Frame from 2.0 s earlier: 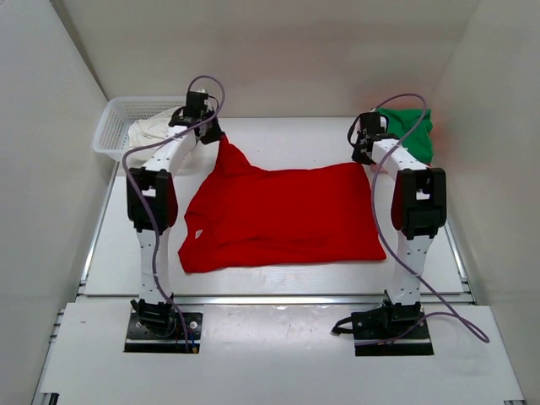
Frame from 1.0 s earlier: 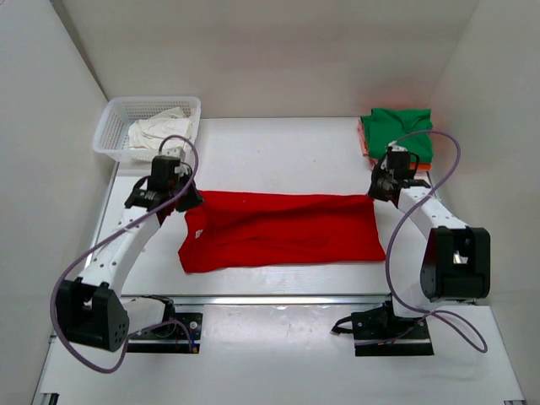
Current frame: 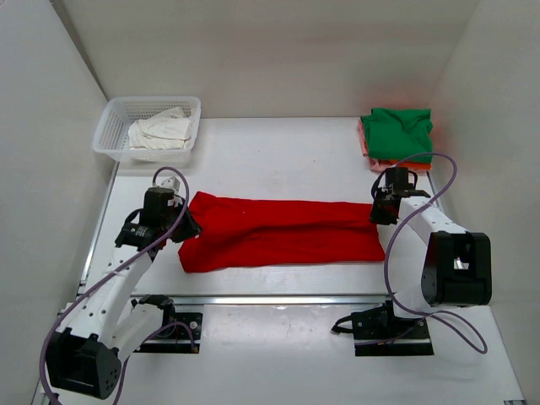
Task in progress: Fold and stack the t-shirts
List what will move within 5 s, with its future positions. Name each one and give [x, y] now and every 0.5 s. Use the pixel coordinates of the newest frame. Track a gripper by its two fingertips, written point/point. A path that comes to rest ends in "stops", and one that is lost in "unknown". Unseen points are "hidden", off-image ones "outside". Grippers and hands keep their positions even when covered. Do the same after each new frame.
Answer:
red t-shirt: [278, 233] [280, 234] [281, 235] [279, 235] [279, 235] [282, 235] [294, 222] [279, 214] [264, 212] [260, 210] [259, 209]
robot's left gripper: [200, 229]/[200, 229] [204, 233]/[204, 233] [209, 250]/[209, 250] [203, 220]/[205, 219] [190, 221]/[206, 216] [206, 235]/[219, 231] [235, 199]/[246, 198] [252, 160]/[256, 159] [247, 152]/[251, 151] [235, 139]/[242, 137] [230, 238]/[240, 237]
robot's right gripper: [373, 220]/[373, 220] [375, 221]/[375, 221] [374, 222]/[374, 222] [373, 223]/[373, 223] [361, 211]/[378, 213] [342, 212]/[357, 212] [332, 233]/[348, 236] [286, 263]/[301, 263] [263, 275]/[277, 272] [288, 258]/[294, 257] [292, 262]/[297, 261]

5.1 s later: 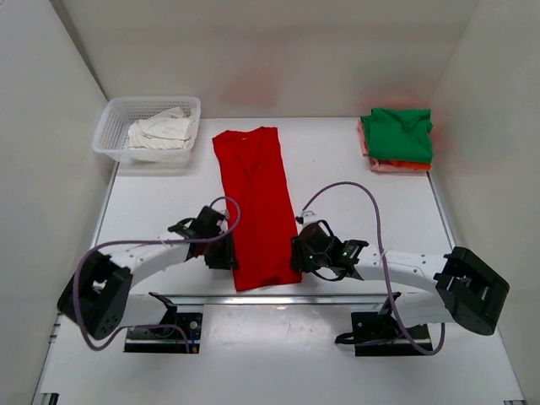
red t-shirt: [259, 208] [260, 211] [263, 214] [263, 216] [263, 216] [263, 216] [263, 215] [262, 209] [261, 198] [259, 191] [258, 185]
robot's left gripper: [228, 266]/[238, 264] [241, 275]/[241, 275] [236, 278]/[236, 278] [231, 275]/[241, 274] [226, 294]/[237, 293] [232, 299]/[244, 298] [237, 293]/[241, 292] [239, 280]/[239, 280] [231, 242]/[231, 242] [227, 211]/[227, 211] [227, 193]/[227, 193]
robot's right gripper: [291, 264]/[297, 262] [292, 269]/[292, 269] [305, 272]/[305, 272] [307, 271]/[310, 271] [301, 279]/[304, 278] [305, 278]/[309, 277] [306, 283]/[306, 283] [305, 287]/[305, 287] [301, 246]/[301, 246] [296, 202]/[296, 202] [290, 183]/[290, 183]

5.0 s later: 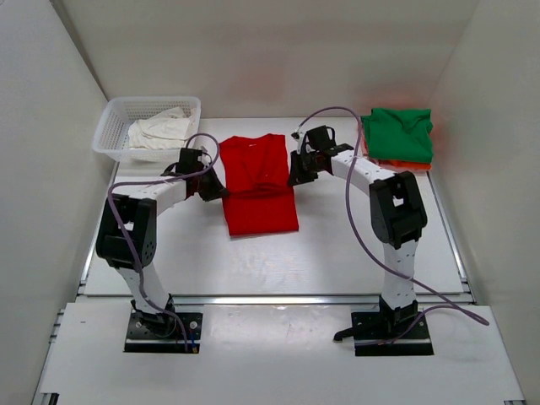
red t-shirt: [258, 185] [257, 183] [257, 183] [259, 190] [265, 209] [269, 218] [269, 199] [273, 184] [276, 183] [274, 187] [273, 189]
robot's left gripper: [227, 193]/[227, 193] [209, 169]/[219, 161] [221, 231]/[234, 226] [235, 226]/[235, 226] [232, 256]/[232, 256] [235, 237]/[235, 237] [232, 187]/[232, 187] [236, 150]/[243, 145] [244, 156]/[252, 151] [250, 197]/[258, 193] [247, 202]/[254, 198]
robot's right gripper: [290, 183]/[290, 183] [301, 176]/[314, 176] [287, 218]/[302, 218] [289, 225]/[289, 225] [295, 265]/[295, 265] [301, 253]/[301, 253] [303, 196]/[303, 196] [307, 160]/[312, 162] [313, 154]/[333, 160] [294, 178]/[314, 184] [273, 185]/[289, 187]

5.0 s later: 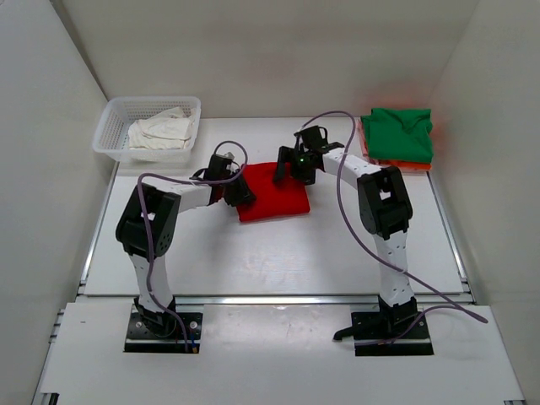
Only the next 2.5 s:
red t-shirt: [272, 191] [298, 159] [363, 139] [393, 125] [395, 120] [393, 127]
robot's left gripper: [248, 201]/[255, 198] [224, 202]/[232, 195] [219, 203]/[227, 197] [218, 210]/[227, 204] [219, 213]/[228, 207] [212, 220]/[233, 210]
robot's right gripper: [274, 181]/[292, 184] [290, 167]/[292, 167] [379, 128]/[381, 128] [401, 116]/[403, 116] [413, 116]/[416, 115] [403, 124]/[431, 121]

